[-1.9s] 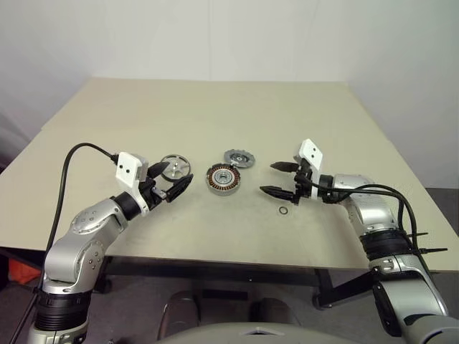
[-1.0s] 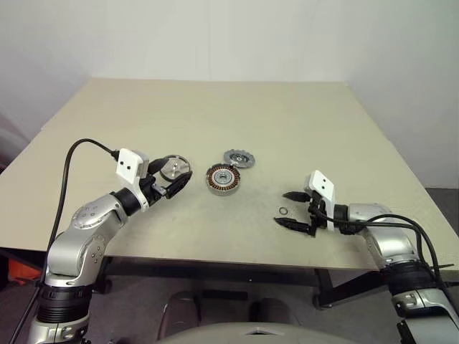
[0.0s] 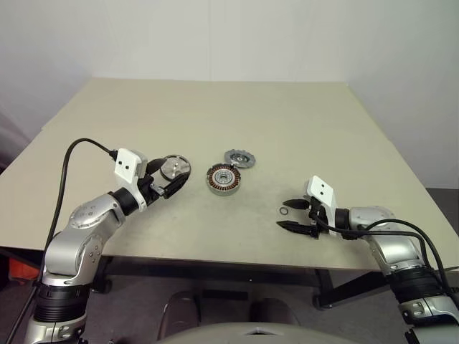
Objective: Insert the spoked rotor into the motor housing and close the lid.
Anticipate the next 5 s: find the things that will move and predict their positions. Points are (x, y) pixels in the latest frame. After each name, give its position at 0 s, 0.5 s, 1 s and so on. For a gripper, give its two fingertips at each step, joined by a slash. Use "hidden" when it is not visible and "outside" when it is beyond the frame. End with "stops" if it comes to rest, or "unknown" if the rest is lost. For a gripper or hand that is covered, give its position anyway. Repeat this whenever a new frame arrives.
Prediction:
small black ring washer: (283, 211) (283, 211) (283, 211) (282, 210) (280, 209) (277, 203) (238, 169) (227, 174) (214, 176) stops
left gripper: (166, 159)/(190, 173) (165, 158)/(189, 172) (165, 156)/(188, 169) (164, 155)/(188, 168) (164, 153)/(187, 167) (164, 153)/(187, 167) (163, 153)/(186, 166) (152, 160)/(177, 170) stops
right gripper: (283, 203)/(276, 222) (280, 203)/(276, 213) (281, 203)/(278, 214) (279, 203)/(276, 212) (277, 204)/(274, 211) (274, 198)/(271, 205) (237, 166)/(235, 171) (226, 171)/(223, 176) (213, 172)/(210, 177) stops

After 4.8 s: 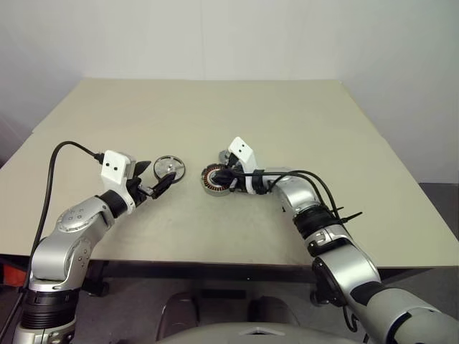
left gripper: (151, 161)/(176, 172) (151, 161)/(176, 172) (151, 161)/(176, 172) (151, 161)/(176, 172) (151, 161)/(176, 172) (151, 160)/(176, 171) (151, 160)/(176, 172) (152, 161)/(177, 173) (152, 161)/(177, 173) (151, 162)/(176, 173) (139, 173)/(164, 177)
right gripper: (214, 173)/(212, 179) (216, 171)/(213, 176) (216, 171)/(213, 177) (216, 173)/(212, 179) (217, 167)/(207, 184) (212, 170)/(209, 177) (207, 173)/(205, 177) (204, 161)/(202, 165) (210, 171)/(208, 174) (208, 157)/(206, 160) (211, 151)/(210, 154)

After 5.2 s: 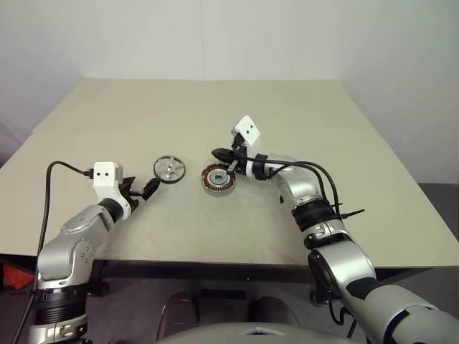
silver spoked rotor: (169, 169) (169, 169) (172, 168) (173, 168) (175, 168) (176, 167) (181, 163) (221, 153) (223, 166) (223, 174) (224, 175)
left gripper: (135, 177)/(159, 178) (151, 173)/(159, 168) (164, 177)/(168, 172) (169, 169)/(171, 161) (172, 170)/(176, 161) (173, 170)/(175, 164) (173, 168)/(174, 164) (211, 160)/(212, 156) (213, 172)/(215, 167) (213, 180)/(215, 175) (214, 181)/(216, 176)
right gripper: (213, 150)/(212, 153) (221, 140)/(219, 143) (225, 146)/(224, 149) (229, 148)/(227, 151) (229, 146)/(228, 149) (229, 145)/(228, 148) (237, 144)/(236, 147) (252, 150)/(250, 153) stops

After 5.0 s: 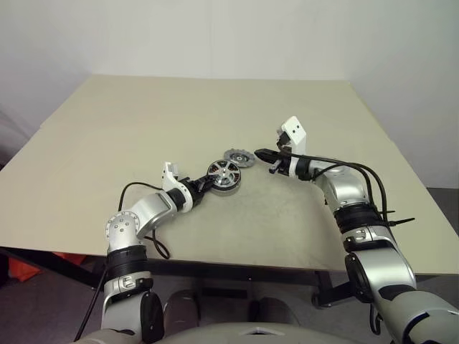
silver spoked rotor: (224, 175) (224, 175) (223, 175) (222, 176) (221, 176) (221, 176) (221, 176) (221, 176) (220, 176) (218, 176) (214, 176)
motor housing with copper coils: (224, 179) (224, 179) (223, 179) (222, 179) (222, 179) (221, 179) (221, 179) (221, 178) (220, 178) (218, 178) (214, 178)
left gripper: (214, 181)/(216, 176) (214, 180)/(217, 171) (207, 177)/(210, 169) (190, 167)/(192, 162) (179, 157)/(180, 153) (176, 152)/(177, 148) (177, 149)/(178, 145) (177, 149)/(179, 146) (178, 152)/(180, 148) stops
right gripper: (255, 150)/(254, 153) (254, 150)/(252, 153) (249, 152)/(248, 154) (228, 157)/(227, 160) (222, 167)/(221, 170) (229, 173)/(229, 179) (227, 176)/(231, 189) (225, 178)/(232, 193) (230, 177)/(237, 191) (230, 177)/(237, 191) (226, 179)/(233, 191)

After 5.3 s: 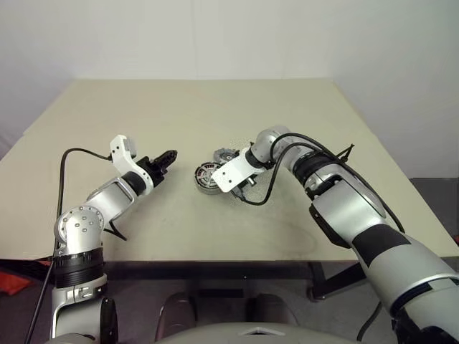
silver spoked rotor: (212, 176) (212, 174) (226, 180) (238, 189) (226, 194) (210, 194) (207, 197) stops
motor housing with copper coils: (212, 178) (212, 176) (225, 183) (237, 192) (226, 196) (210, 197) stops
round gray motor lid: (229, 158) (237, 155) (247, 164) (265, 181) (267, 201) (250, 201) (246, 204) stops
left gripper: (176, 154)/(177, 150) (175, 154)/(177, 151) (176, 157)/(177, 153) (176, 160)/(177, 156) (175, 163)/(176, 159) (173, 164)/(174, 160) (177, 168)/(179, 163) (182, 174)/(184, 169) (188, 183)/(190, 179) (191, 188)/(193, 185) (190, 191)/(192, 188)
right gripper: (223, 181)/(230, 191) (222, 181)/(225, 186) (235, 187)/(237, 192) (244, 197)/(246, 202) (227, 203)/(229, 209) (210, 202)/(210, 208) (206, 182)/(204, 194) (220, 169)/(217, 185) (262, 169)/(260, 181) (279, 188)/(278, 196) (272, 209)/(272, 212)

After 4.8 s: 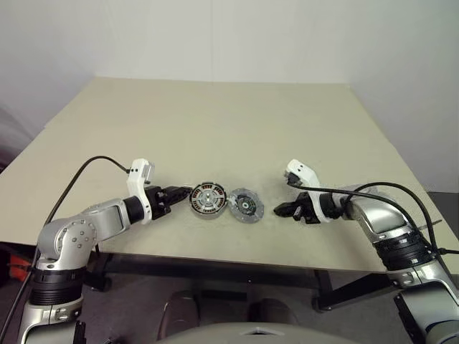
round gray motor lid: (246, 205) (246, 205) (238, 203) (245, 203) (245, 203) (244, 201) (241, 193) (237, 180) (229, 173) (223, 172) (216, 171)
left gripper: (191, 191)/(192, 188) (189, 192)/(191, 188) (187, 191)/(189, 188) (187, 191)/(189, 188) (188, 192)/(189, 188) (186, 192)/(188, 189) (184, 191)/(185, 188) (183, 191)/(184, 187) (183, 189)/(184, 186) (181, 188)/(182, 185) (179, 188)/(180, 185)
right gripper: (275, 209)/(274, 212) (269, 210)/(269, 212) (255, 204)/(255, 206) (247, 183)/(247, 186) (261, 206)/(261, 208) (258, 221)/(258, 224) (250, 207)/(250, 209) (245, 186)/(245, 188) (234, 172)/(234, 174) (226, 176)/(226, 178) (218, 180)/(218, 182)

